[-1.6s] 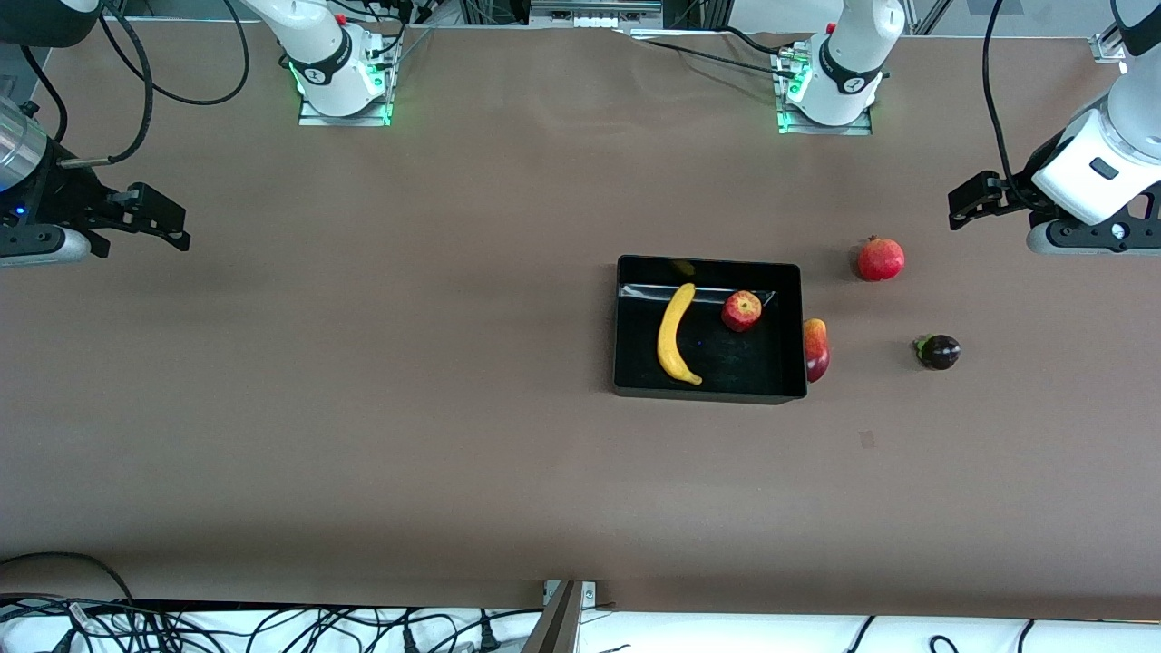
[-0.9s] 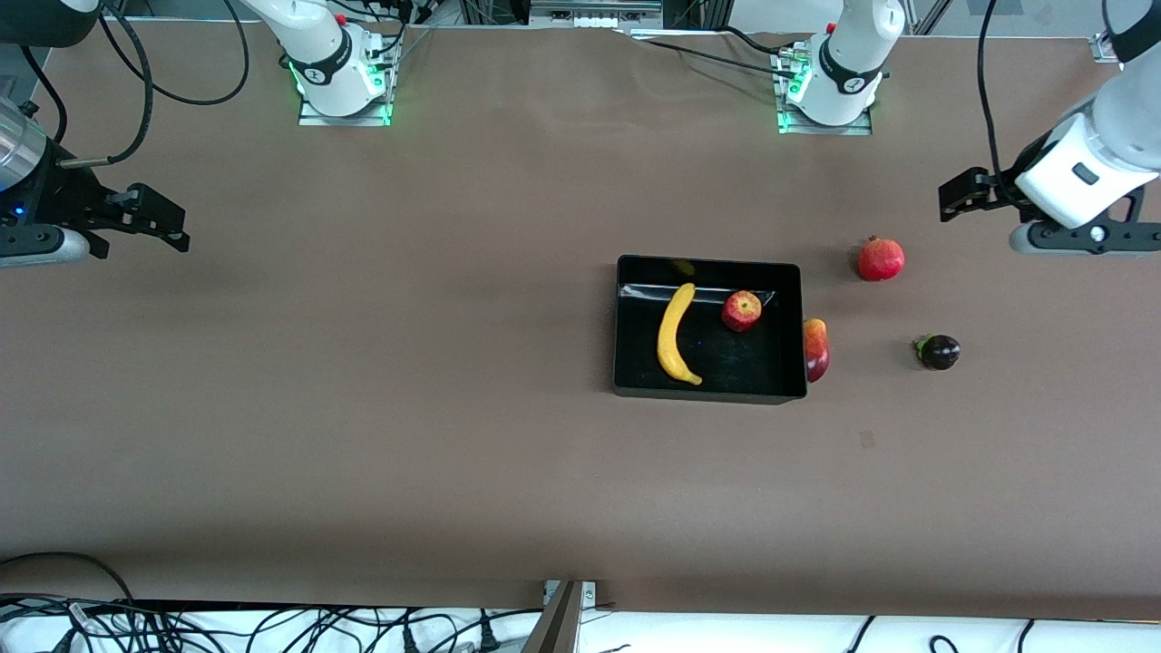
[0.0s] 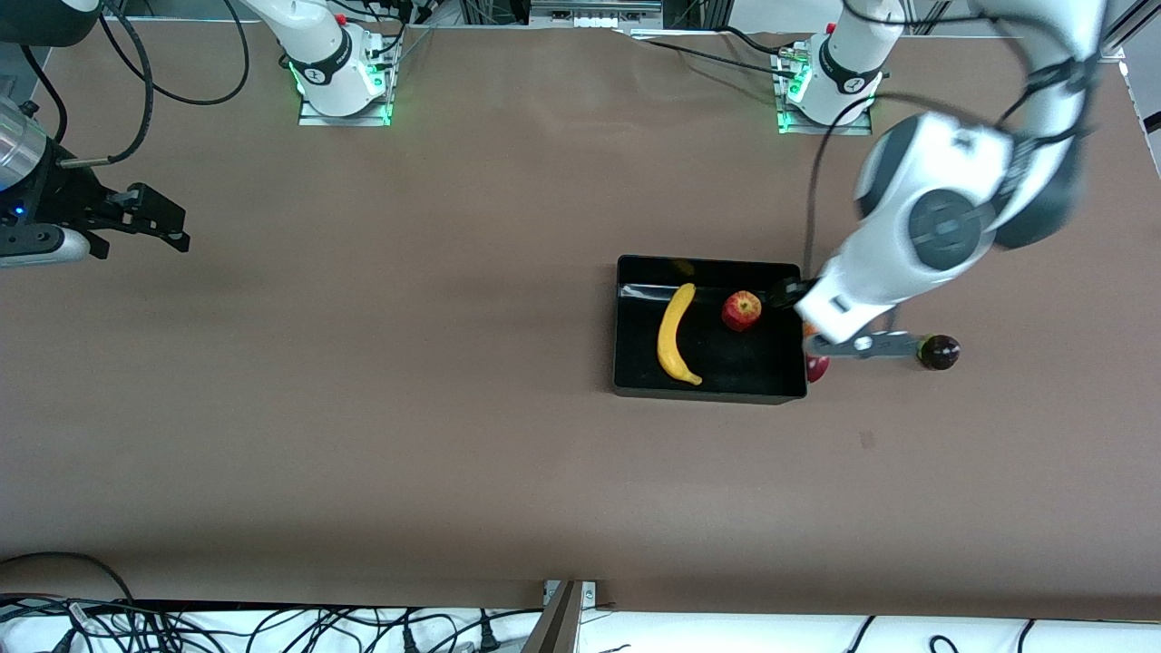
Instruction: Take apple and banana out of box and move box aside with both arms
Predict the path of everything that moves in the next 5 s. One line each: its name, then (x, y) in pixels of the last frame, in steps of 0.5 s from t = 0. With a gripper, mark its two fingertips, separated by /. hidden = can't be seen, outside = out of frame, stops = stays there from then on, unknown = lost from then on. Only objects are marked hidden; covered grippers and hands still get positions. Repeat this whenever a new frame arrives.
red apple: (742, 310) hidden hidden hidden (860, 308) (854, 306) (846, 302) (838, 298) stops
yellow banana: (675, 336) (675, 336) (675, 336) (675, 336) (675, 336) (675, 336) (675, 336) (675, 336) (675, 336) (679, 336) (719, 340)
robot's left gripper: (786, 302)/(845, 302) (720, 311)/(769, 312) (718, 305)/(758, 306) (729, 312)/(765, 313) (839, 294)/(880, 298) (822, 291)/(857, 296) (818, 296)/(864, 302) (790, 295)/(846, 301) (672, 325)/(720, 330) (657, 329)/(696, 334) (671, 337)/(688, 338)

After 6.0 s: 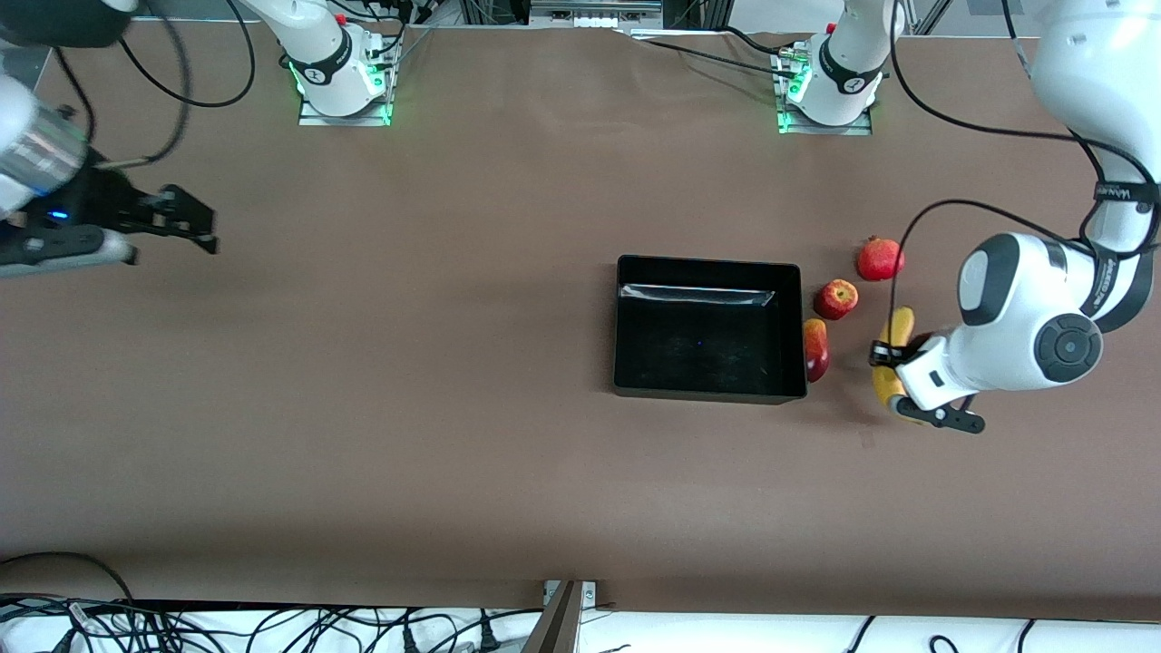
yellow banana: (893, 363) (877, 380) stops
black box: (709, 328) (709, 328) (709, 328) (704, 332) (696, 338) (688, 343) (605, 371) (428, 361) (360, 339) (348, 337) (348, 337)
robot's left gripper: (873, 359)/(891, 364) (861, 372)/(880, 380) (866, 374)/(918, 394) (937, 303)/(1006, 310) (973, 256)/(1047, 255) (966, 233)/(1040, 232) stops
robot's right gripper: (136, 257)/(210, 248) (272, 268)/(339, 246) (416, 292)/(474, 278) (553, 304)/(605, 308) (590, 306)/(626, 310) (603, 317)/(606, 317) (501, 361)/(504, 361) (322, 361)/(325, 360) (260, 340)/(262, 339) (262, 331)/(265, 331) (248, 344)/(270, 341)

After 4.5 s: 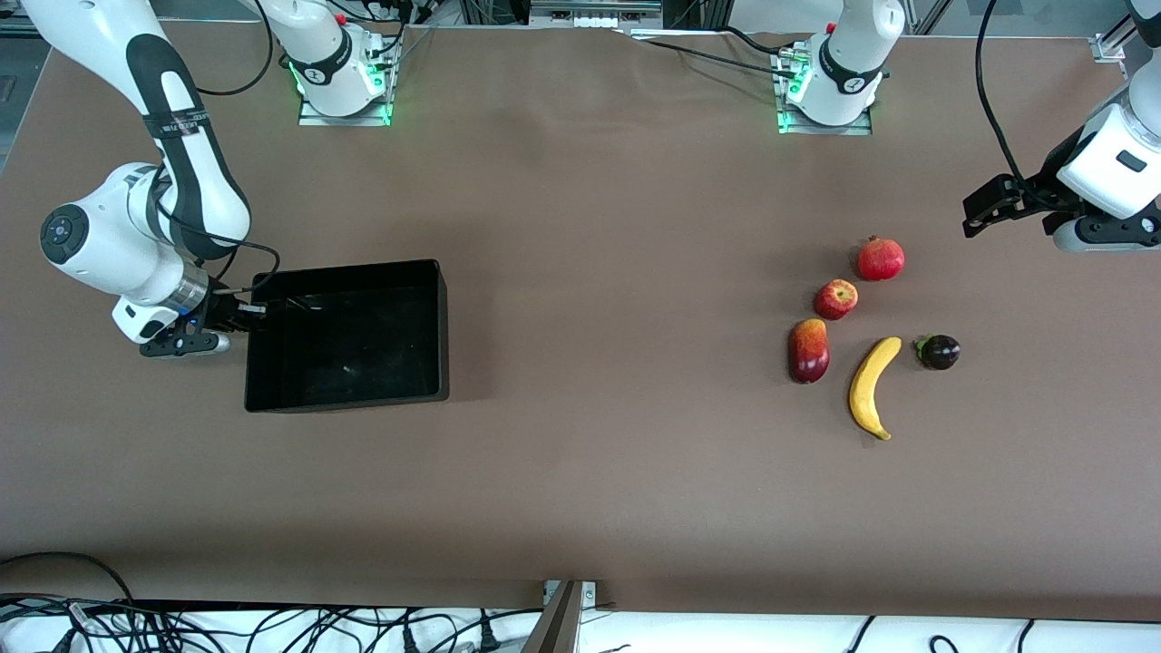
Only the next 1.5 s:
robot's right gripper: (262, 331)/(264, 331) (248, 344)/(270, 341) (216, 345)/(271, 337) (142, 299)/(210, 287)

